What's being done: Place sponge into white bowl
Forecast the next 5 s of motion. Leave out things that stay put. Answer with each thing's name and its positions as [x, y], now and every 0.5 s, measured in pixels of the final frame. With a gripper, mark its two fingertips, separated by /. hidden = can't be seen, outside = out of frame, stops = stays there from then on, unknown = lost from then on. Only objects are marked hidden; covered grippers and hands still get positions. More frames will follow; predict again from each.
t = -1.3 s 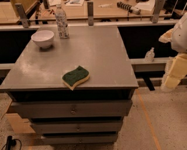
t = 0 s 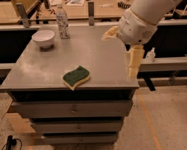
green and yellow sponge: [76, 77] [76, 77] [76, 77] [76, 77] [76, 77] [75, 77] [73, 74] [66, 67] [57, 49] [56, 36] [54, 36]
robot gripper: [102, 39]/[131, 81] [101, 38]/[131, 80] [89, 40]/[118, 78] [72, 45]/[101, 76] [63, 54]/[92, 80] [67, 64]/[85, 80] [69, 67]/[80, 78] [64, 59]/[74, 70] [57, 42]/[64, 54] [56, 30]/[60, 42] [55, 29]/[57, 42]

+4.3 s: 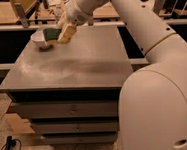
green and yellow sponge: [56, 37] [55, 36] [53, 35] [51, 34] [48, 33] [43, 26] [43, 25] [42, 25] [37, 25] [35, 25] [34, 23]
robot gripper: [57, 30]/[60, 42] [55, 30]/[58, 42] [54, 29]/[56, 41] [52, 29]/[54, 39] [48, 28]/[49, 37] [43, 23]/[44, 31] [42, 22]/[43, 30] [41, 22]/[42, 30] [36, 22]/[36, 29] [34, 23]/[34, 30] [33, 21]/[33, 28]

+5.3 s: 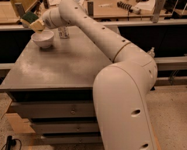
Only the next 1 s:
green and yellow sponge: [33, 22] [33, 23] [35, 26]

